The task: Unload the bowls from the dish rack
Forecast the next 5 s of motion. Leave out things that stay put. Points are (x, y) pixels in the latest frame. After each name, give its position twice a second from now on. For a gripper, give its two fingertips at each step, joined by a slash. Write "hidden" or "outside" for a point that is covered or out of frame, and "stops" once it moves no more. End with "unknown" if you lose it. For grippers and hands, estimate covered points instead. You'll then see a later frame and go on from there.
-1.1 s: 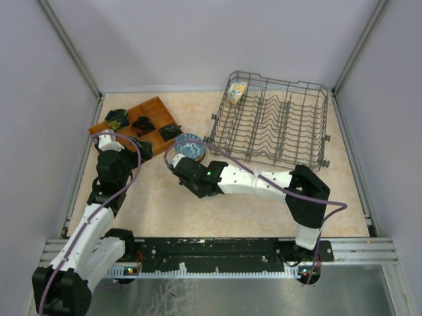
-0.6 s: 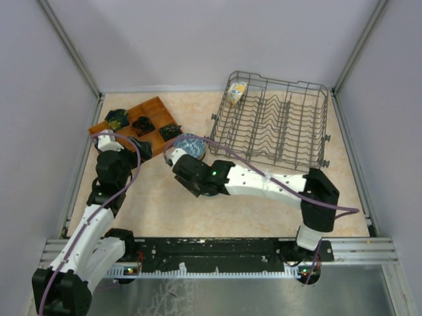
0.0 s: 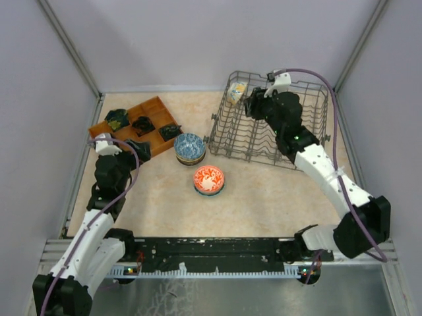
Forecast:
yellow and blue floral bowl: (237, 92) (237, 92) (237, 92) (237, 92) (237, 92) (239, 89) (239, 89) (237, 82) (230, 80) hidden hidden
robot's right gripper: (244, 100)/(255, 99) (245, 93)/(254, 95) (241, 88)/(249, 91) (237, 89)/(244, 91) (237, 89)/(240, 91) (237, 88)/(238, 88) (237, 88)/(238, 89) (237, 82)/(237, 82) (231, 83)/(232, 83) (195, 124)/(195, 124) (199, 173)/(200, 172)

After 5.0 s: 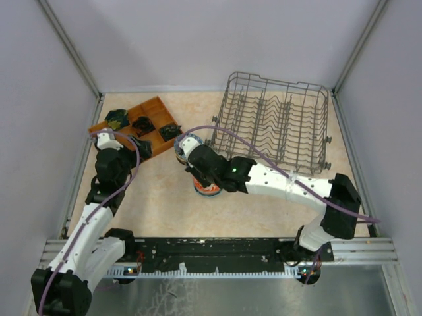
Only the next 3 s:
robot's right gripper: (199, 173)/(200, 173) (200, 182)/(200, 181) (199, 184)/(200, 183) (200, 186)/(202, 184) (195, 188)/(203, 178) (194, 180)/(206, 168) (240, 159)/(265, 154)

